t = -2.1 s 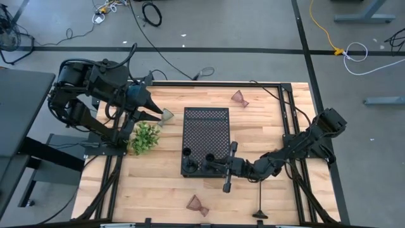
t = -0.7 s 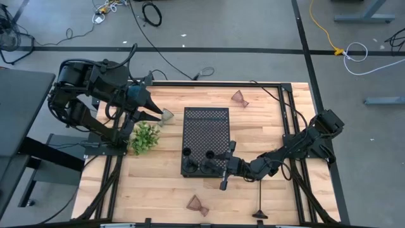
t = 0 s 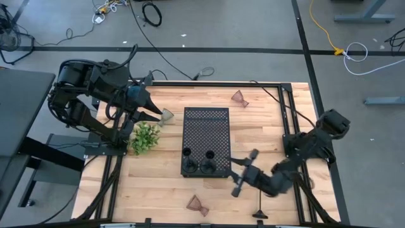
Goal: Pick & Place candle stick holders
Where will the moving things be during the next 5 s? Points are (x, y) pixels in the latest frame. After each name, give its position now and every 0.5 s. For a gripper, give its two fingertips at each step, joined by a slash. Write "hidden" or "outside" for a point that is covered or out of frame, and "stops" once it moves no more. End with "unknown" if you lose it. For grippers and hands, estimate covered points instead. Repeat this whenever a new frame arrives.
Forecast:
black candlestick holder: (260, 197) (260, 197) (260, 197) (260, 197) (260, 197) (260, 197) (260, 197) (261, 194) (261, 191) (262, 188) (258, 165)
robot's right gripper: (222, 165)/(226, 158) (256, 183)/(257, 177) (263, 200)/(262, 196) (249, 211)/(250, 210) (260, 194)/(261, 194) (264, 188)/(267, 186) (258, 187)/(265, 186) (258, 186)/(262, 186) (257, 189)/(260, 188) (254, 178)/(254, 178) (250, 154)/(250, 154)

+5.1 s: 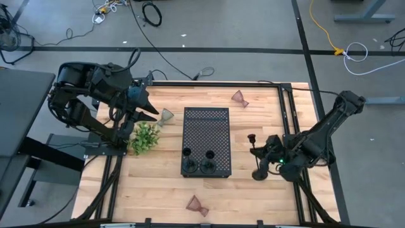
black candlestick holder: (257, 161) (247, 162) (237, 163) (230, 165) (227, 165) (226, 165) stops
robot's right gripper: (250, 150)/(250, 150) (247, 147)/(247, 147) (232, 164)/(232, 164) (228, 164)/(228, 164) (223, 168)/(223, 168) (225, 161)/(225, 161) (224, 157)/(224, 157) (221, 159)/(221, 159) (220, 161)/(221, 158) (221, 163)/(223, 154) (233, 159)/(238, 151)

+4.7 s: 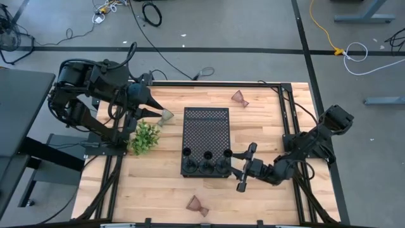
robot's right gripper: (223, 164)/(226, 154) (242, 154)/(248, 147) (254, 132)/(258, 128) (256, 127)/(261, 123) (244, 124)/(248, 120) (241, 113)/(246, 109) (244, 107)/(249, 104) (242, 104)/(247, 101) (238, 107)/(243, 103) (240, 106)/(244, 103) (244, 107)/(248, 104)

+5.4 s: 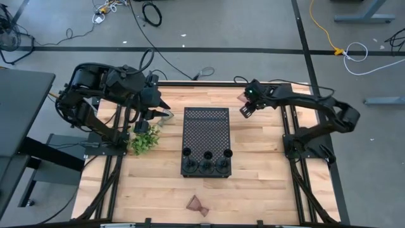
pink glass candle holder: (246, 99) (244, 100) (239, 102) (228, 108) (219, 112) (215, 114) (213, 117) (213, 117) hidden hidden hidden
robot's left gripper: (170, 109)/(169, 115) (171, 104)/(170, 109) (181, 105)/(180, 111) (185, 101)/(184, 107) (188, 102)/(186, 107) (194, 104)/(191, 108) (201, 103)/(199, 108) (205, 106)/(203, 111) (211, 107)/(204, 117) (215, 109)/(206, 122) (212, 115)/(204, 128)
robot's right gripper: (247, 107)/(251, 104) (246, 107)/(249, 104) (238, 109)/(240, 106) (228, 117)/(230, 113) (220, 122)/(222, 119) (216, 124)/(217, 121) (215, 127)/(217, 124) (216, 127)/(218, 123) (216, 127)/(217, 124) (218, 130)/(219, 126) (218, 130)/(219, 126)

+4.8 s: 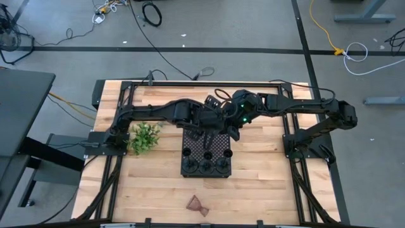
pink glass candle holder: hidden hidden hidden hidden hidden hidden hidden (189, 92) (184, 91) (182, 97) (184, 102)
robot's left gripper: (214, 113)/(206, 126) (210, 115)/(202, 128) (214, 119)/(206, 133) (214, 116)/(207, 130) (212, 116)/(206, 128) (211, 113)/(206, 125) (201, 104)/(199, 118) (194, 92)/(194, 106) (191, 88)/(190, 102) (194, 93)/(194, 105) (190, 99)/(191, 111)
robot's right gripper: (218, 130)/(219, 127) (218, 128)/(219, 124) (215, 127)/(216, 123) (213, 129)/(213, 125) (213, 128)/(213, 124) (213, 127)/(213, 123) (221, 126)/(221, 121) (227, 127)/(228, 123) (230, 131)/(231, 128) (231, 127)/(232, 124) (229, 124)/(230, 121)

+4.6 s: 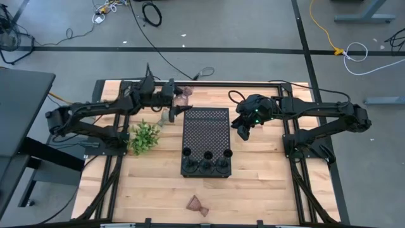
pink glass candle holder: (182, 98) (185, 103) (187, 109) (188, 110) (191, 109) (192, 109) (194, 110) (194, 114) stops
robot's left gripper: (193, 94)/(193, 106) (192, 101)/(192, 112) (196, 105)/(196, 116) (198, 108)/(198, 118) (199, 107)/(199, 117) (202, 109)/(202, 119) (201, 109)/(202, 120) (202, 110)/(203, 120) (202, 110)/(203, 119) (202, 108)/(202, 118) (197, 102)/(196, 113)

